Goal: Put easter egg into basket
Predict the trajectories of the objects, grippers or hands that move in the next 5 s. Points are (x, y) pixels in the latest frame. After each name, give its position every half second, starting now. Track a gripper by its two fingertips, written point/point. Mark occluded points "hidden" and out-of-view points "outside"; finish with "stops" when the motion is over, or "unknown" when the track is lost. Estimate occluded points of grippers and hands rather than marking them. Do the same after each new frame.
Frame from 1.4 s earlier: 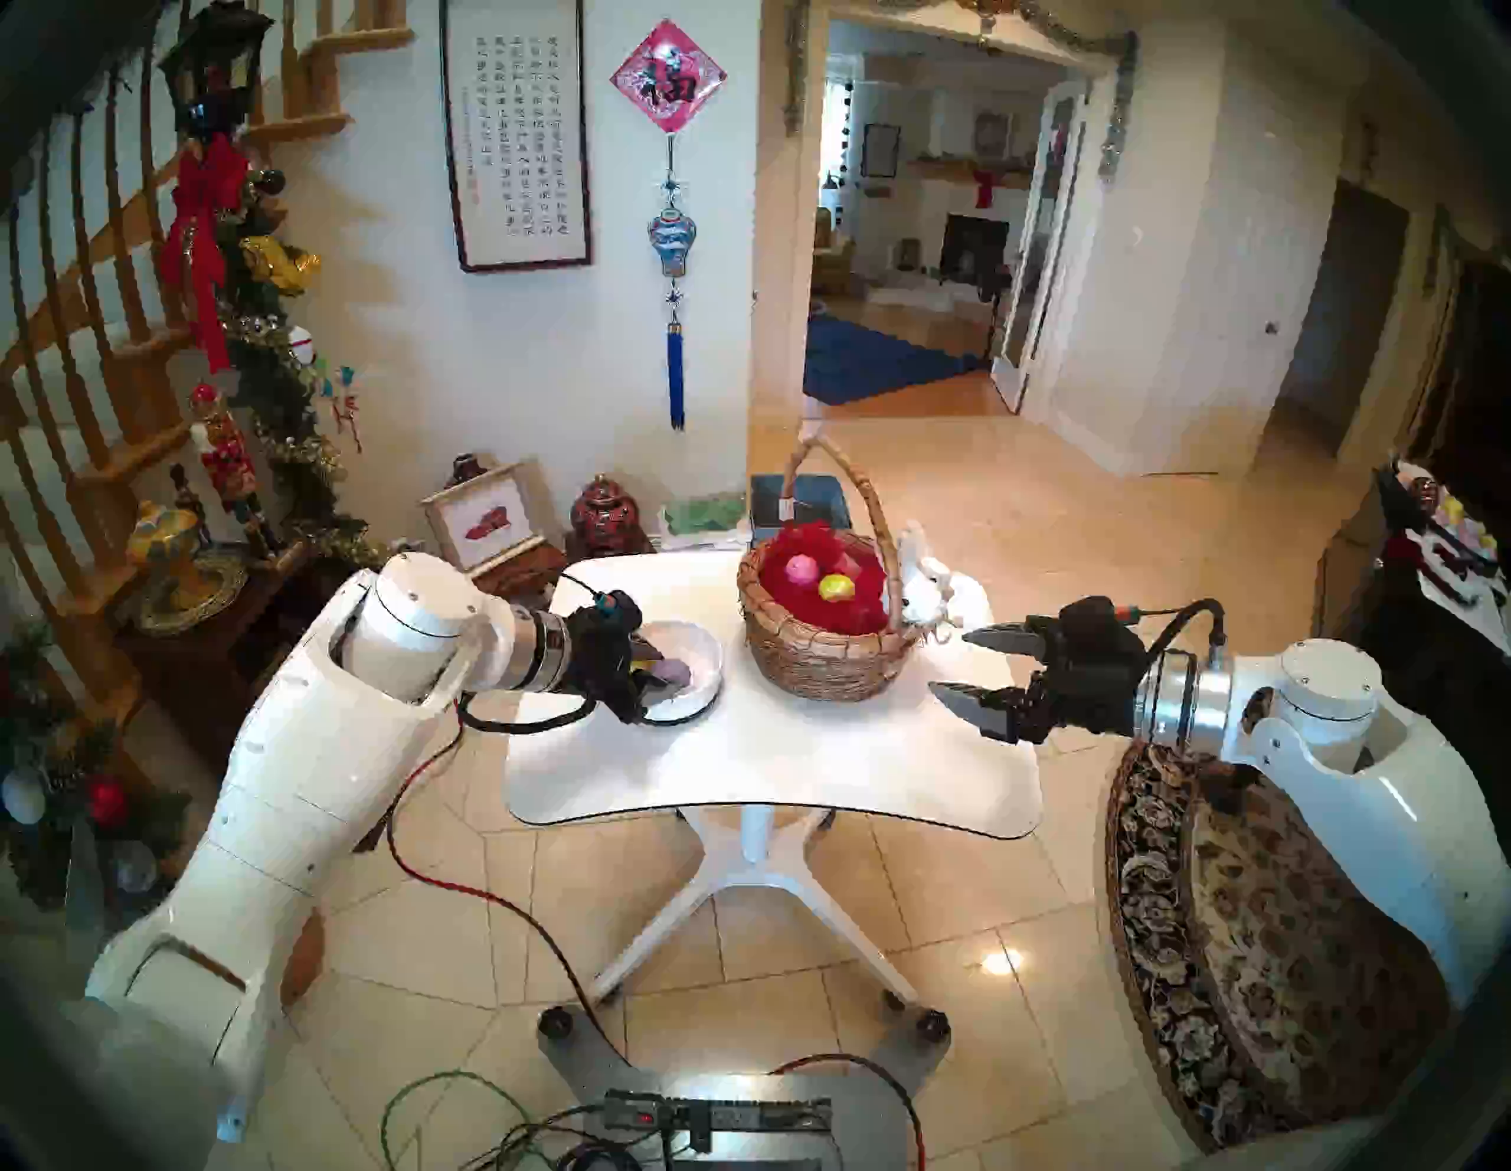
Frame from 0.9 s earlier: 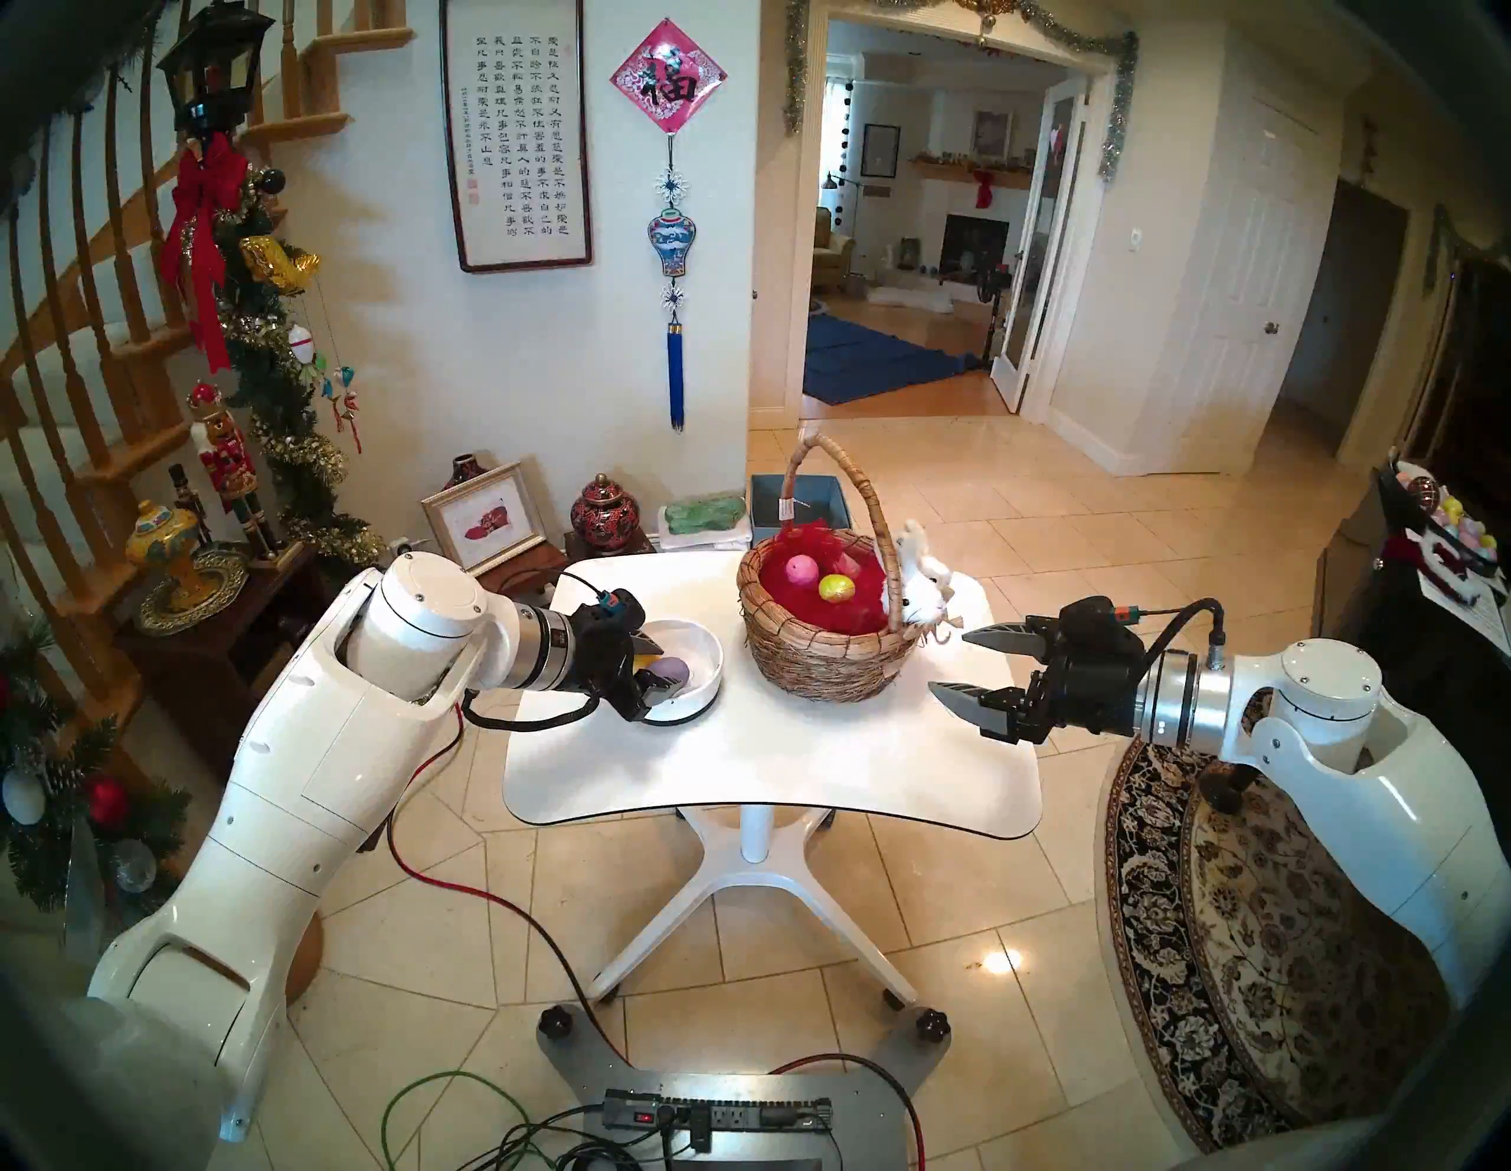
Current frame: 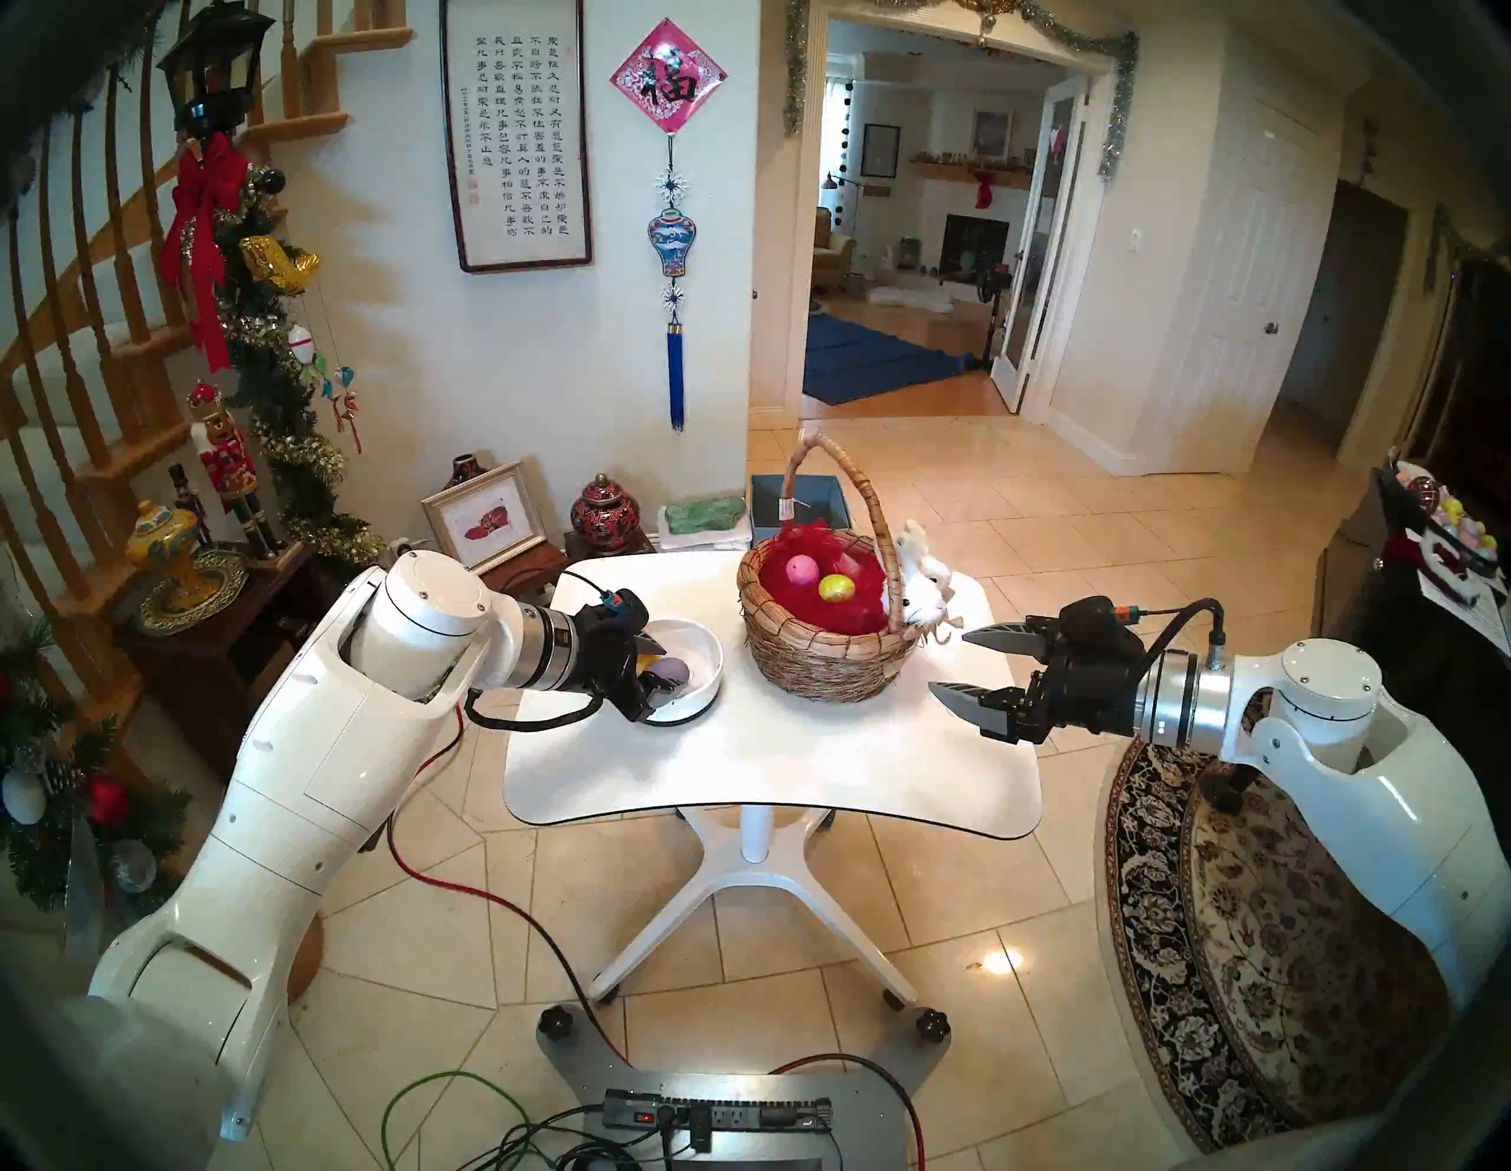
purple easter egg: (668, 671) (669, 671) (670, 672) (675, 647) (694, 606) (752, 571) (803, 559) (817, 569) (824, 583) stops
robot's left gripper: (641, 644)/(663, 681) (643, 647)/(664, 683) (646, 654)/(661, 678) (646, 614)/(662, 637) (658, 581)/(676, 602) (717, 541)/(735, 562) (771, 529)/(791, 548) (814, 537)/(834, 555) (804, 533)/(840, 566) (760, 510)/(796, 544) (677, 561)/(710, 599)

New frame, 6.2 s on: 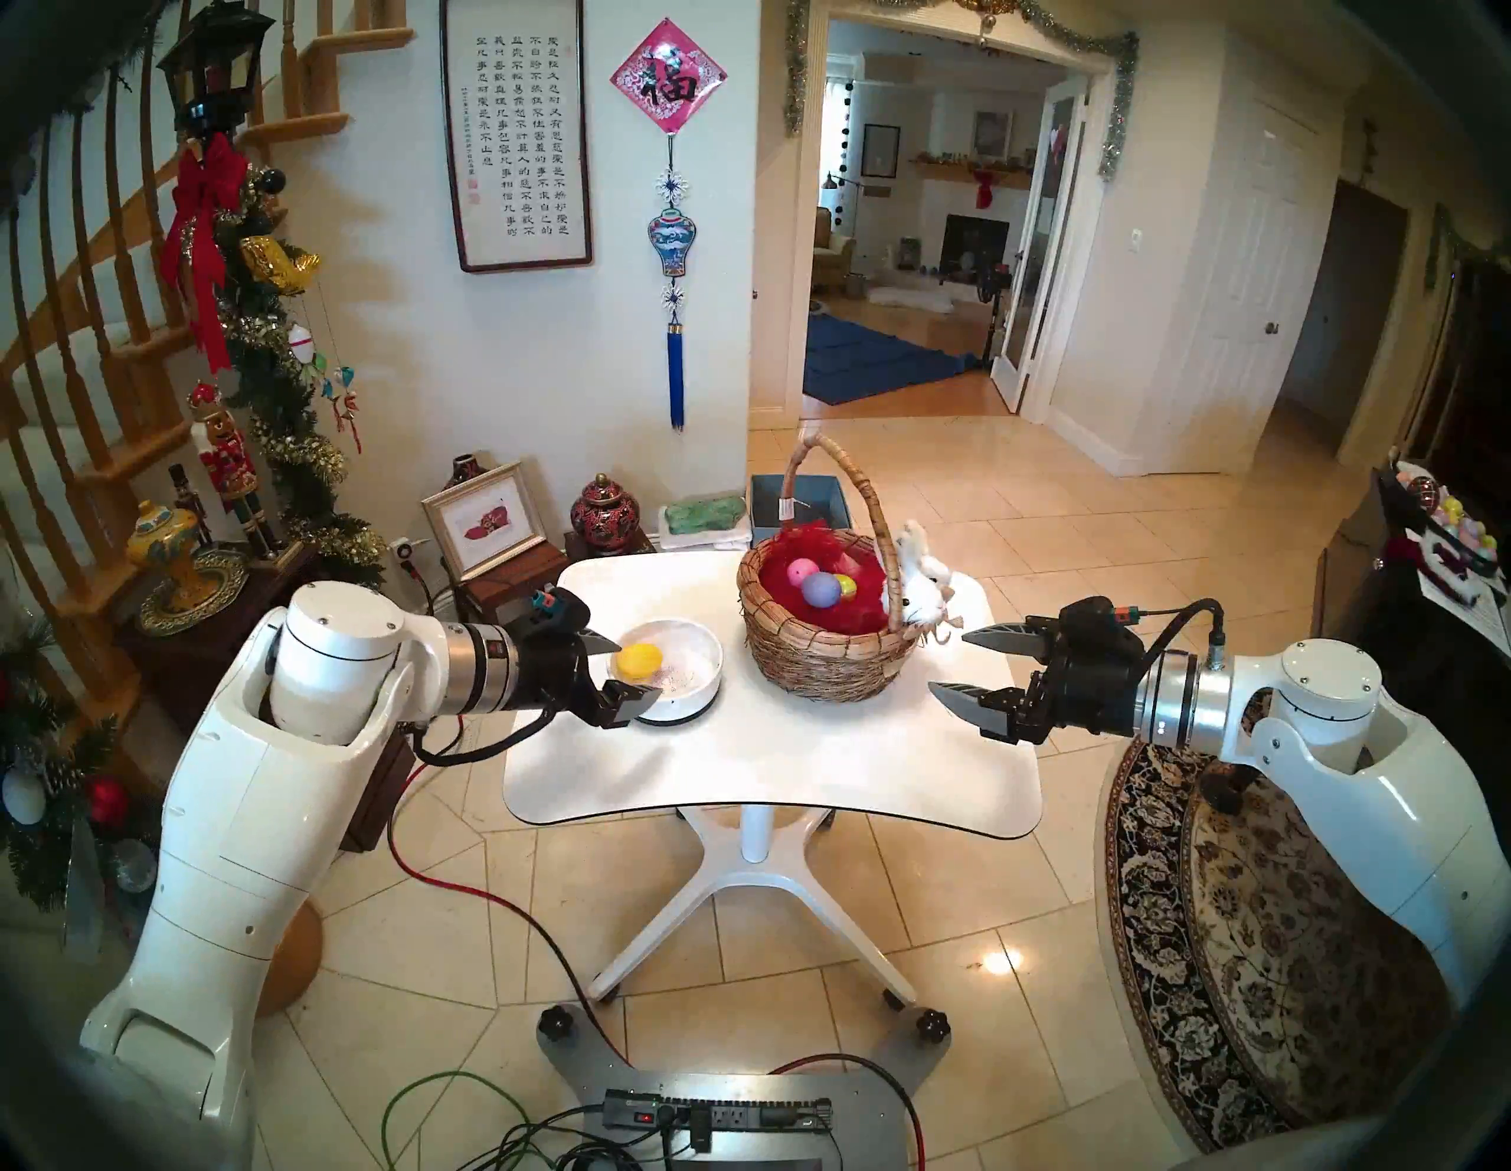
yellow easter egg: (637, 659) (637, 659) (637, 659) (637, 659) (637, 659) (638, 659) (639, 659) (643, 659) (653, 651) (687, 612) (725, 577)
robot's left gripper: (592, 644)/(632, 687) (607, 648)/(643, 691) (603, 618)/(639, 659) (615, 627)/(649, 665) (619, 617)/(644, 653) (612, 619)/(636, 666) (615, 622)/(636, 669) (621, 637)/(634, 666) (627, 623)/(638, 647) (642, 570)/(655, 594) (699, 549)/(713, 573)

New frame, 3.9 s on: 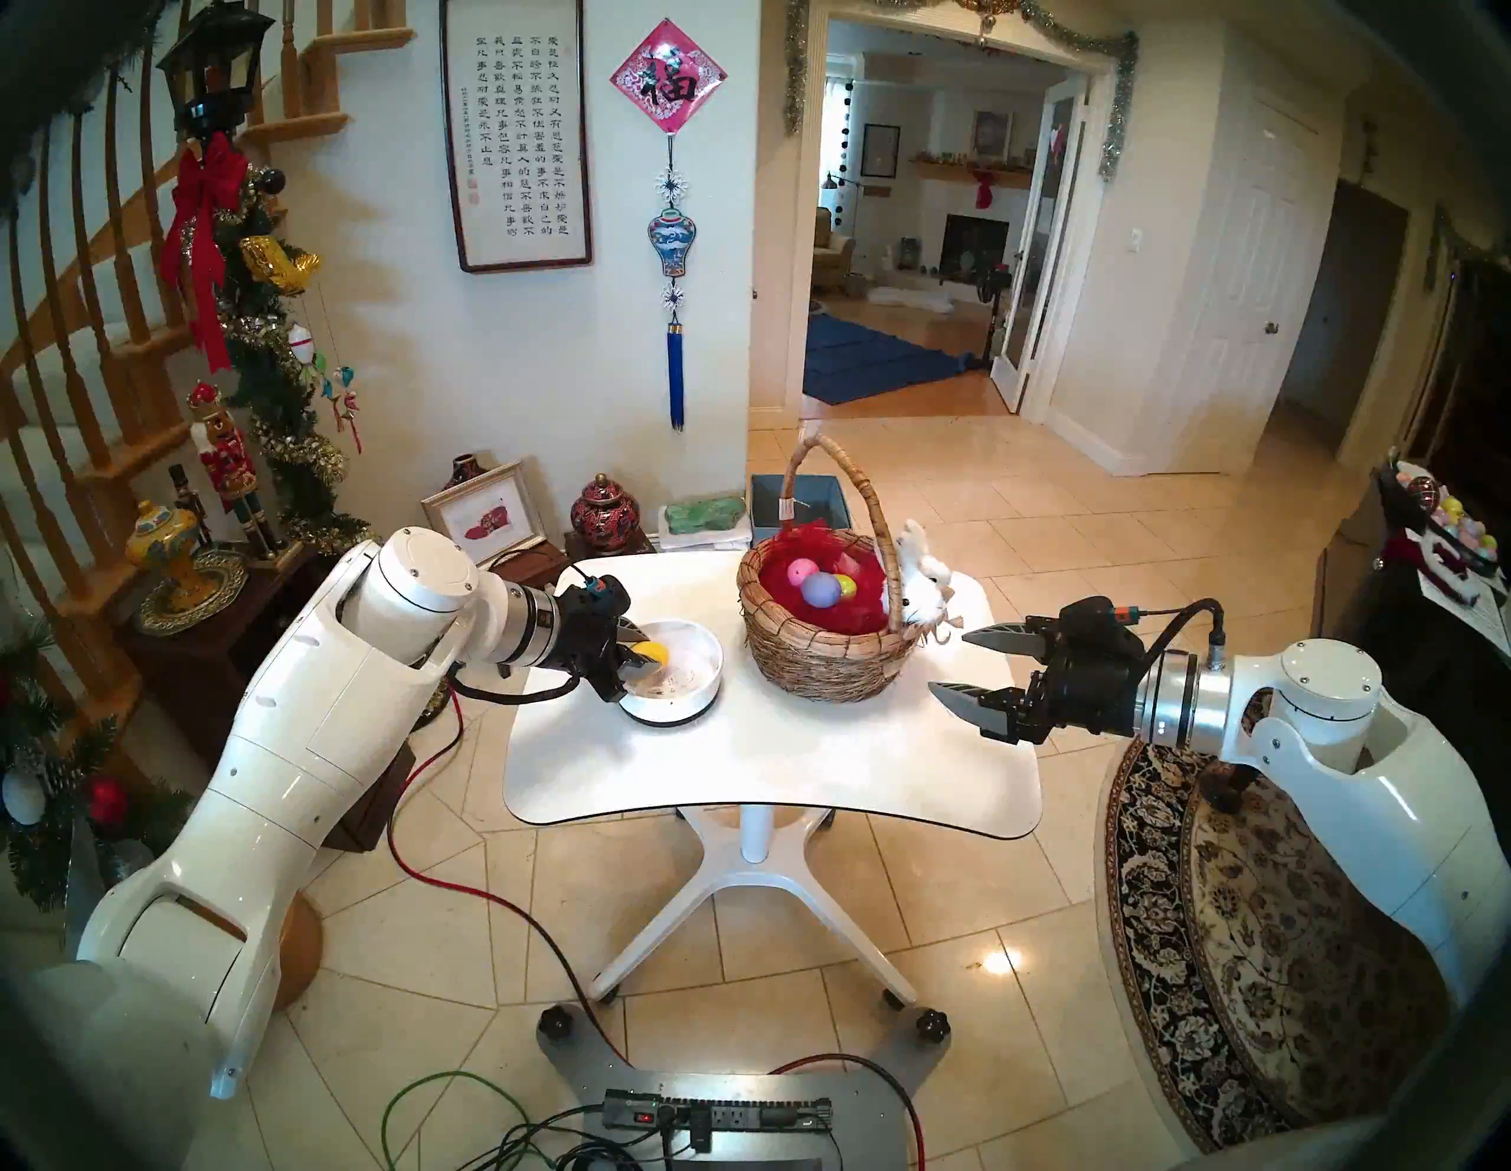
yellow easter egg: (647, 659) (680, 620) (713, 581) (774, 562) (818, 558) stops
robot's left gripper: (626, 632)/(637, 655) (638, 576)/(651, 600) (684, 555)/(697, 579) (744, 533)/(760, 555) (794, 531)/(811, 551) (816, 541)/(831, 561) (803, 543)/(823, 569) (793, 512)/(826, 554) (746, 493)/(780, 533) (662, 531)/(694, 571) (609, 587)/(639, 632)

